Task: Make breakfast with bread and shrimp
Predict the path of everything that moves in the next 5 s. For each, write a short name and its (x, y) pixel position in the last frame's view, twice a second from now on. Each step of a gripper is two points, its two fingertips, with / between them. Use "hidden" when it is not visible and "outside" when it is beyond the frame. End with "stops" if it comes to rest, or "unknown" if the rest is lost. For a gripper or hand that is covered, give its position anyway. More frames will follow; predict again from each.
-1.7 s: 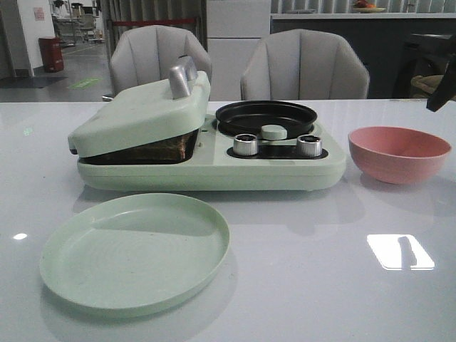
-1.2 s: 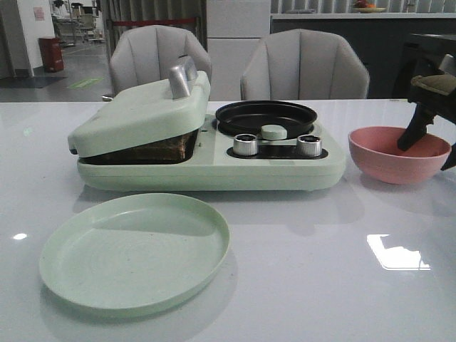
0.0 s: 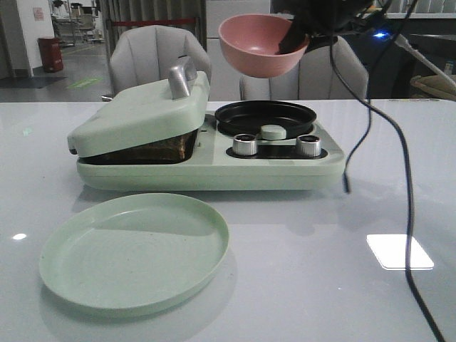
pink bowl: (263, 46) (263, 44) (262, 42) (262, 45) (260, 66) (265, 61) (276, 37) (304, 16) (369, 32) (392, 104) (385, 155)
shrimp: hidden hidden hidden (250, 78) (254, 103) (251, 118) (251, 121) stops
shrimp: hidden hidden hidden (271, 73) (266, 98) (290, 112) (290, 117) (286, 120) stops
robot's right gripper: (283, 45)/(293, 48) (290, 54)/(300, 55) (301, 60)/(312, 59) (298, 14)/(309, 12) (282, 36)/(292, 27) (278, 24)/(284, 11) (306, 15)/(317, 11) outside (412, 31)/(426, 34) (418, 110)/(432, 115) (403, 165)/(423, 172)

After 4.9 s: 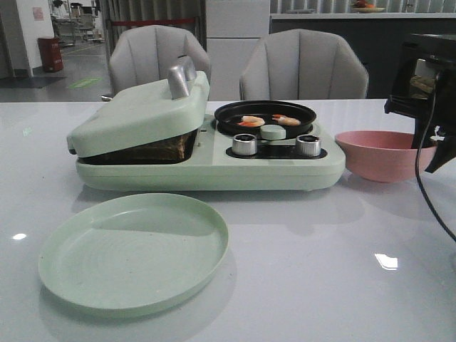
robot's right gripper: (410, 165)/(424, 170) (401, 131)/(433, 137) outside outside outside outside outside stops

